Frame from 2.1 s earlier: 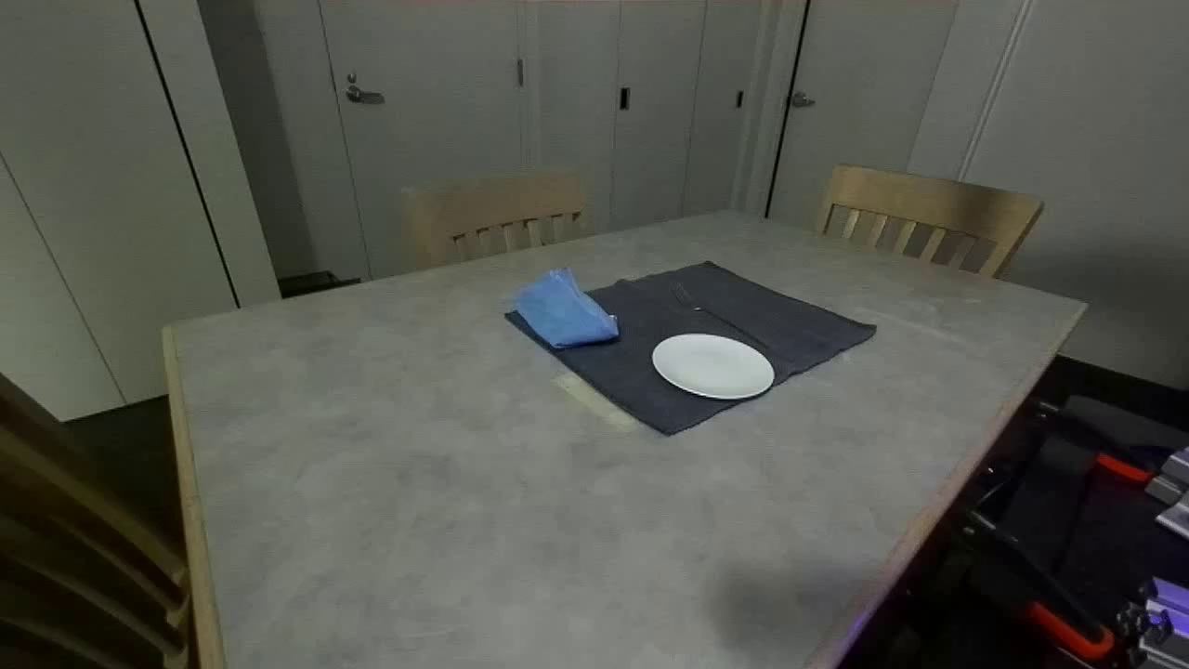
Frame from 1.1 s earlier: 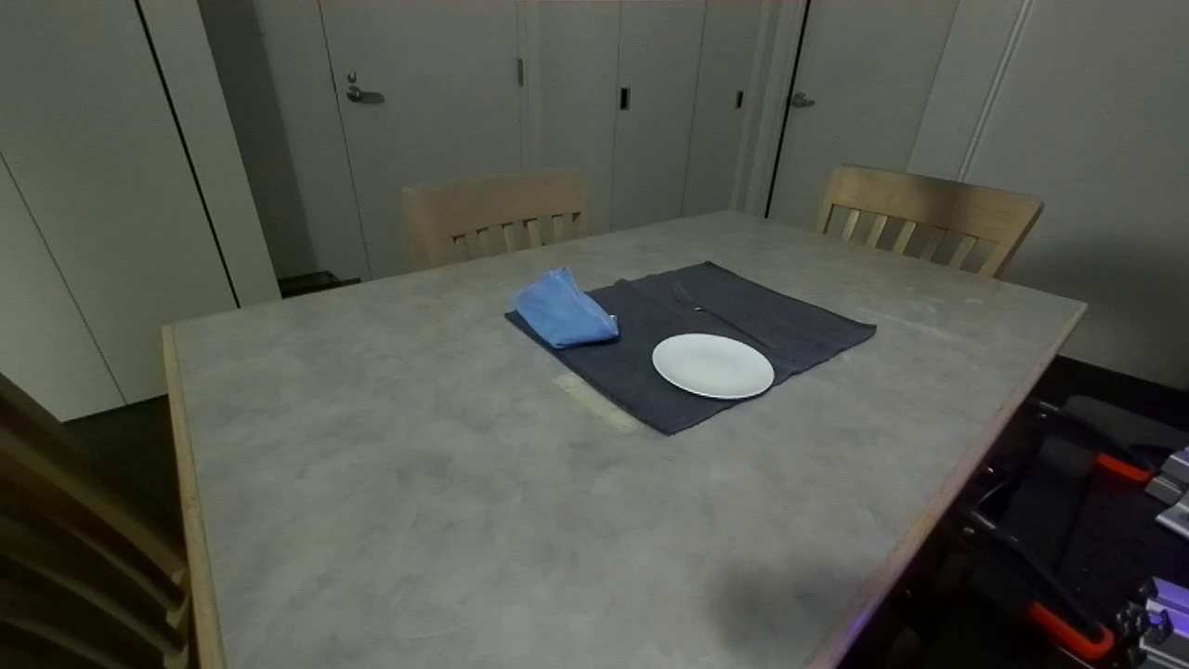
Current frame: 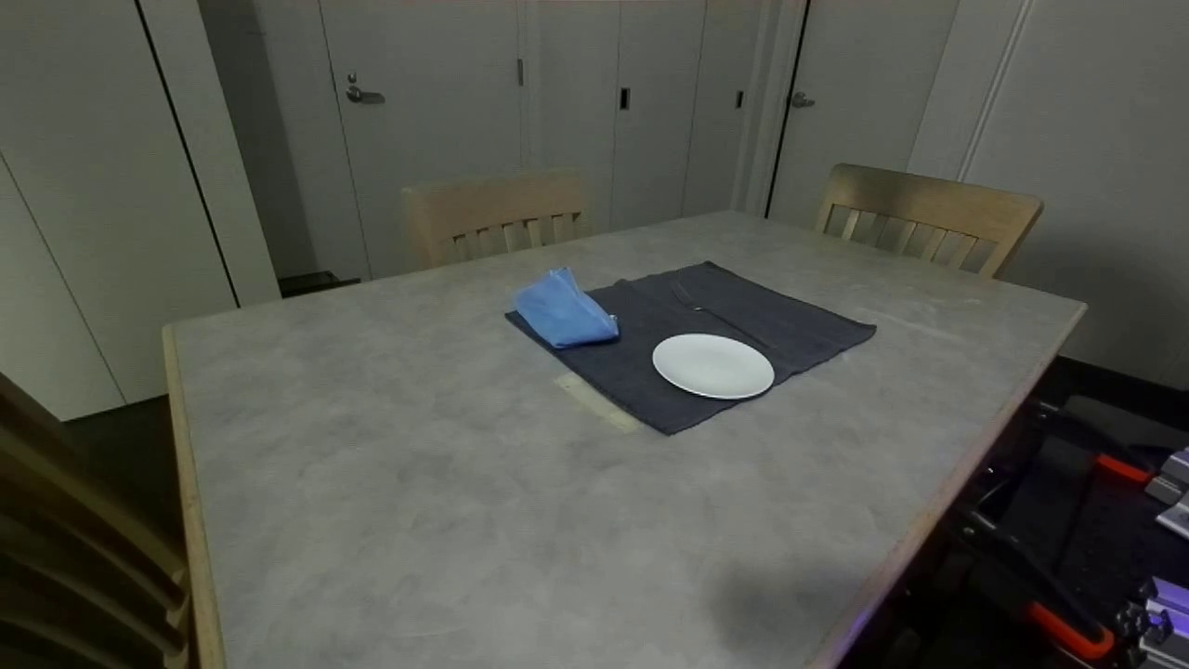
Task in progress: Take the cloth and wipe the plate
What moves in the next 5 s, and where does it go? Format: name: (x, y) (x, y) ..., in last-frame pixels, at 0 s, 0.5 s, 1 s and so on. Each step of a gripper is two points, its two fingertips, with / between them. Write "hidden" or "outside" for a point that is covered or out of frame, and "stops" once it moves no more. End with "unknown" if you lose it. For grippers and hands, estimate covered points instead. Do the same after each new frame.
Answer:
gripper: outside outside outside outside (750, 60)/(734, 52) (687, 101)/(661, 94) (636, 128)/(606, 127) (599, 182)/(565, 187) (602, 243)/(564, 246) (594, 284)/(554, 285) (586, 314)/(553, 316)

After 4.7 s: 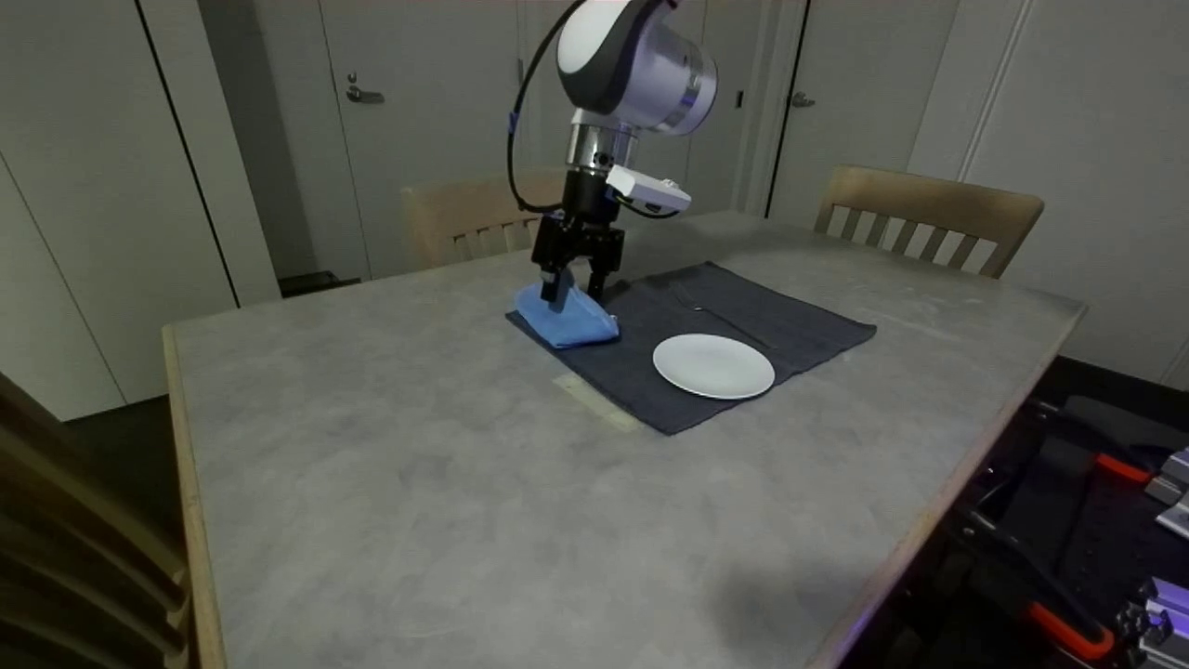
blue cloth: (563, 312) (562, 306) (567, 294) (632, 253) (693, 254) (711, 290) (710, 324) (727, 329) (761, 327) (782, 326) (784, 334)
gripper: (592, 300)/(552, 302) (578, 317)/(555, 318) (569, 296)/(565, 295) (638, 252)/(635, 249) (700, 250)/(697, 247) (726, 297)/(723, 295) (715, 331)/(712, 329) (732, 336)/(729, 334) (778, 331)/(775, 329) (789, 333)/(785, 331) (787, 336)/(784, 334)

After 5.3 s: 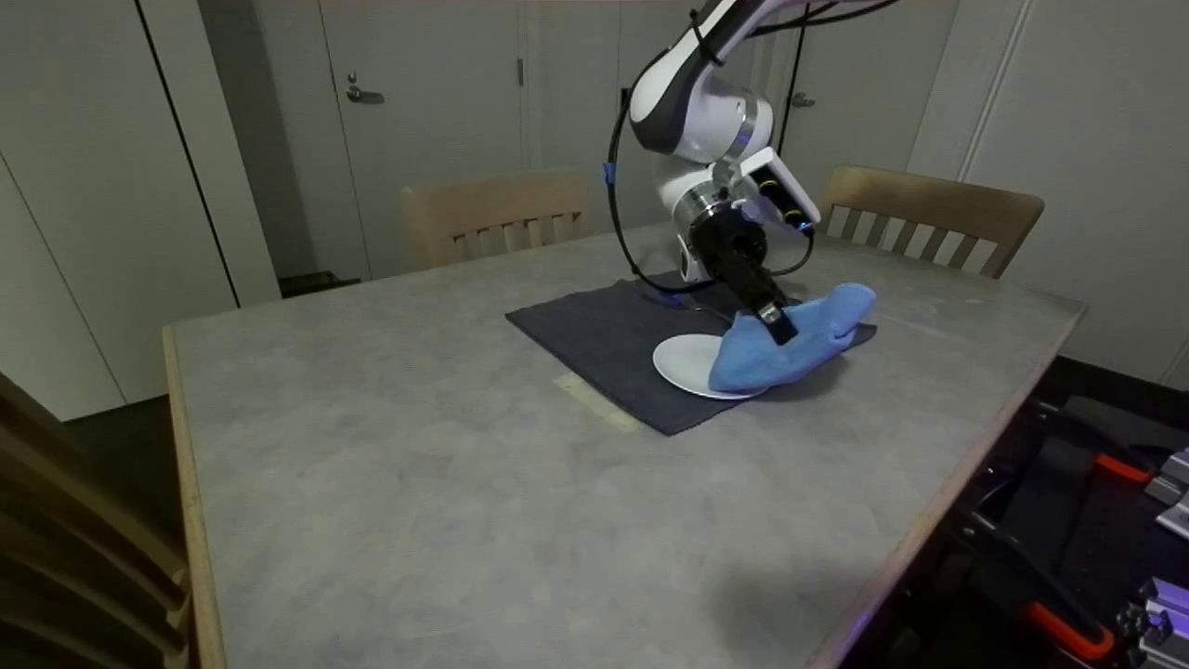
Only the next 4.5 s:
blue cloth: (788, 340) (766, 345) (723, 344) (724, 355) (747, 350) (727, 345) (693, 323) (655, 315) (616, 314) (580, 312)
gripper: (794, 346)/(790, 343) (774, 353)/(770, 351) (726, 347)/(722, 345) (731, 361)/(728, 359) (762, 360)/(758, 358) (734, 353)/(730, 351) (708, 341)/(704, 340) (621, 266)/(618, 264) (584, 293)/(581, 291) (591, 316)/(578, 313)

